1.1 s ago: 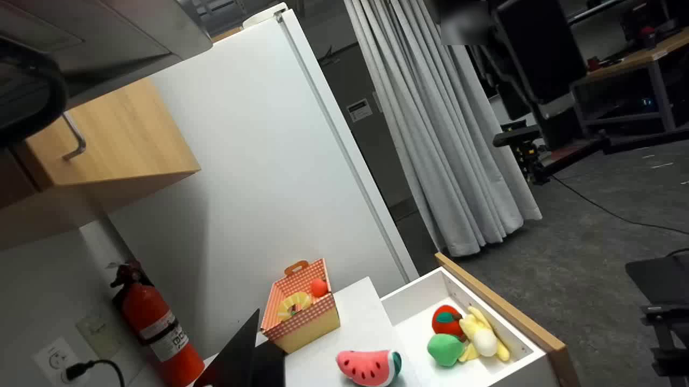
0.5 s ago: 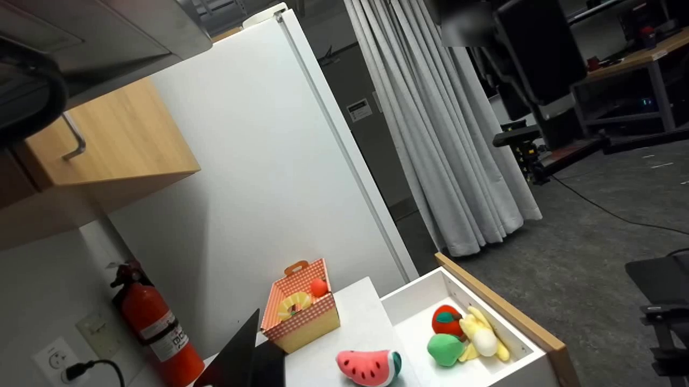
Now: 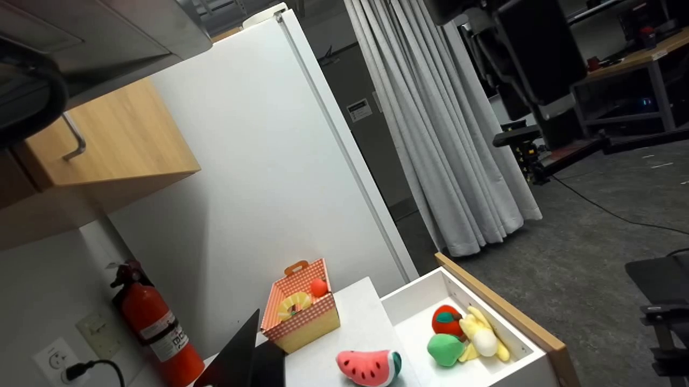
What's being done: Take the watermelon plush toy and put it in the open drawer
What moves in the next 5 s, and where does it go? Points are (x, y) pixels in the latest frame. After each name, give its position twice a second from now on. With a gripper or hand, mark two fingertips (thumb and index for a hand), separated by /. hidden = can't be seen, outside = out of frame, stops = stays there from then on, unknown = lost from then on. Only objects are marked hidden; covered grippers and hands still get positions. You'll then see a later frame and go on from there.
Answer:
human hand holding controller: outside outside outside outside outside outside outside outside (683, 56)/(664, 63) (678, 65)/(652, 74) (677, 72)/(648, 81)
gripper: (520, 115)/(557, 142) (520, 117)/(557, 144) (516, 139)/(547, 170) (497, 173)/(522, 207) (477, 210)/(498, 244) (457, 241)/(470, 277) (428, 262)/(433, 300) (405, 283)/(403, 323) (396, 309)/(389, 351) (390, 320)/(379, 363) (385, 322)/(372, 364)

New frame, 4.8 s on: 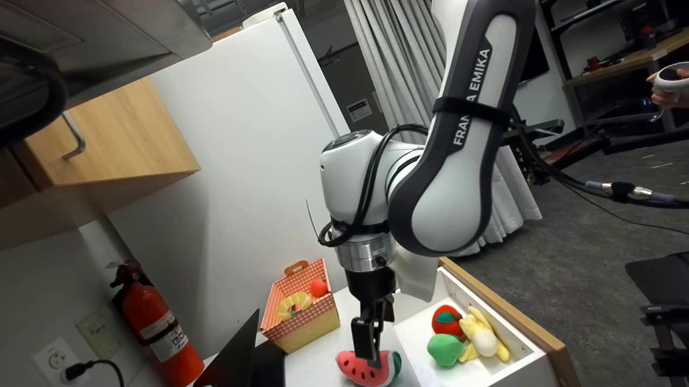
watermelon slice plush toy: (369, 367) (370, 366) (366, 362) (368, 355) (386, 337) (418, 318) (448, 317) (475, 341) (496, 369) stops
human hand holding controller: (677, 71)/(648, 78) (676, 74)/(649, 84) (680, 68)/(654, 79) outside outside outside outside (686, 59)/(677, 65) (684, 50)/(672, 60) (680, 34)/(664, 43) (678, 24)/(659, 32)
gripper: (388, 322)/(376, 364) (380, 330)/(369, 365) (371, 347)/(367, 359) (368, 352)/(368, 354) (390, 330)/(389, 332) (422, 312)/(421, 313) (450, 305)/(450, 306) (453, 303)/(454, 324) (451, 296)/(452, 335) (437, 291)/(436, 328) (439, 292)/(438, 329)

